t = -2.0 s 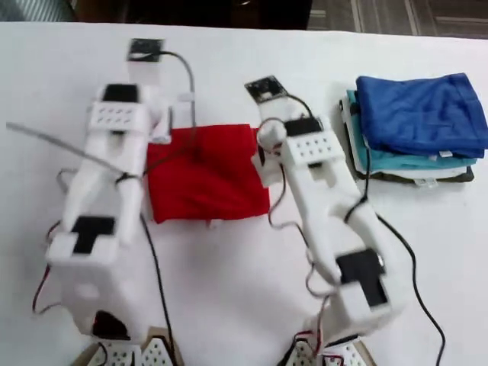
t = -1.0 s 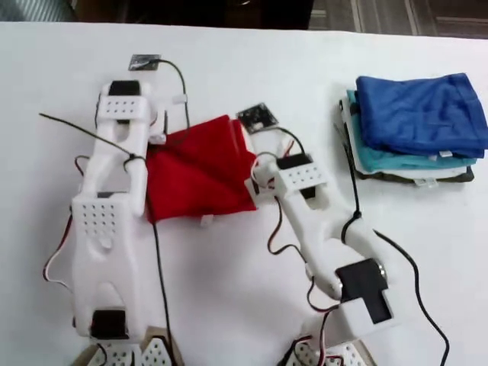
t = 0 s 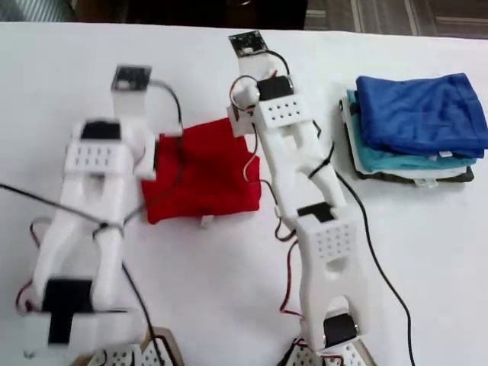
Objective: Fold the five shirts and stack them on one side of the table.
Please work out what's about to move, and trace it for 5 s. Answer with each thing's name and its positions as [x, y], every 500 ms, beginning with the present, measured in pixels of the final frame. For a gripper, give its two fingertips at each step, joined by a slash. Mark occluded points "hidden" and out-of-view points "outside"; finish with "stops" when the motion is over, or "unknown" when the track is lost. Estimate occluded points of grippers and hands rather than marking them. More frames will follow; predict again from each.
left gripper: [134, 164]/[145, 164] [138, 192]/[149, 193] [139, 204]/[149, 205] [149, 200]/[159, 202] [153, 205]/[163, 207] [154, 193]/[164, 195] [116, 173]/[126, 173] [102, 170]/[112, 169] [102, 175]/[113, 174] stops
right gripper: [245, 133]/[255, 130] [233, 143]/[243, 139] [231, 146]/[241, 143] [234, 142]/[244, 139] [239, 143]/[249, 140] [250, 132]/[260, 130] [239, 148]/[261, 142] [231, 159]/[263, 152] [227, 166]/[267, 159] [224, 171]/[258, 161] [223, 171]/[256, 161]

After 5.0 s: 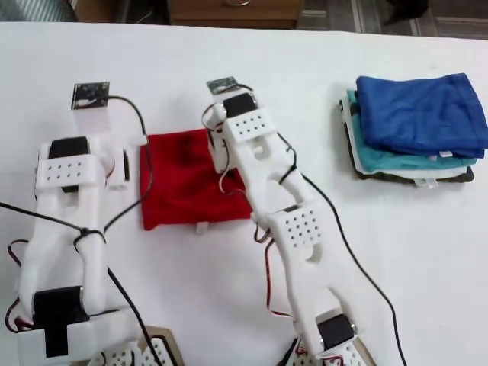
red folded shirt: [198, 176] [198, 176] [205, 173] [244, 145] [336, 93] [389, 102] [414, 108] [419, 110] [423, 112] stops
right gripper: [223, 171]/[256, 161] [216, 172]/[249, 163] [233, 170]/[243, 166] [271, 145]/[280, 142] [346, 111]/[356, 109] [403, 115]/[413, 113] [436, 119]/[445, 117] [443, 121]/[452, 118] [444, 124]/[454, 120] [453, 116]/[465, 113] [464, 111]/[475, 110]

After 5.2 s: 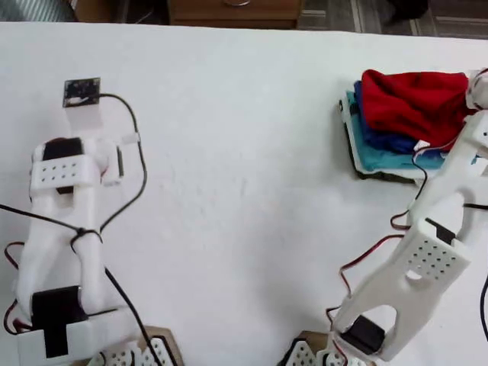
left gripper: [95, 172]/[106, 171] [91, 172]/[101, 171] [90, 169]/[101, 168] [89, 167]/[100, 165] [89, 167]/[100, 165] [89, 167]/[100, 165] [88, 168]/[99, 166] [86, 169]/[96, 167] [83, 170]/[94, 169] [80, 167]/[91, 165] [77, 160]/[88, 159]
right gripper: [468, 109]/[480, 108] [409, 103]/[421, 103] [407, 116]/[419, 114] [410, 125]/[422, 122] [429, 114]/[442, 112] [439, 100]/[451, 100] [441, 92]/[452, 92] [440, 94]/[451, 95] [438, 97]/[450, 98] [442, 101]/[453, 102] [450, 106]/[461, 108]

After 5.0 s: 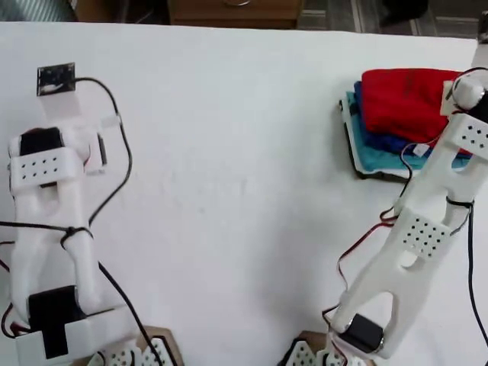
left gripper: [77, 160]/[88, 159] [76, 159]/[87, 157] [76, 159]/[87, 157] [78, 156]/[89, 155] [75, 157]/[86, 156] [70, 156]/[80, 154] [69, 153]/[79, 152] [70, 156]/[80, 154] [81, 174]/[92, 173] [103, 209]/[114, 210] [123, 242]/[134, 244]
right gripper: [450, 106]/[461, 108] [450, 127]/[460, 128] [464, 133]/[475, 135] [452, 130]/[463, 131] [377, 122]/[387, 118] [373, 130]/[383, 127] [376, 129]/[386, 125] [379, 133]/[389, 129] [377, 126]/[387, 122] [346, 184]/[357, 181] [316, 247]/[328, 244]

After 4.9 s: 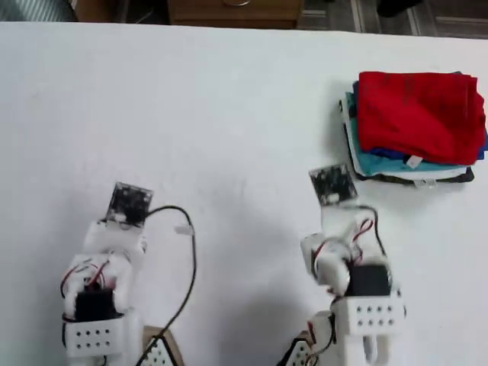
left gripper: [124, 239]/[134, 242] [120, 255]/[131, 255] stops
right gripper: [316, 244]/[327, 241] [319, 259]/[330, 258] stops

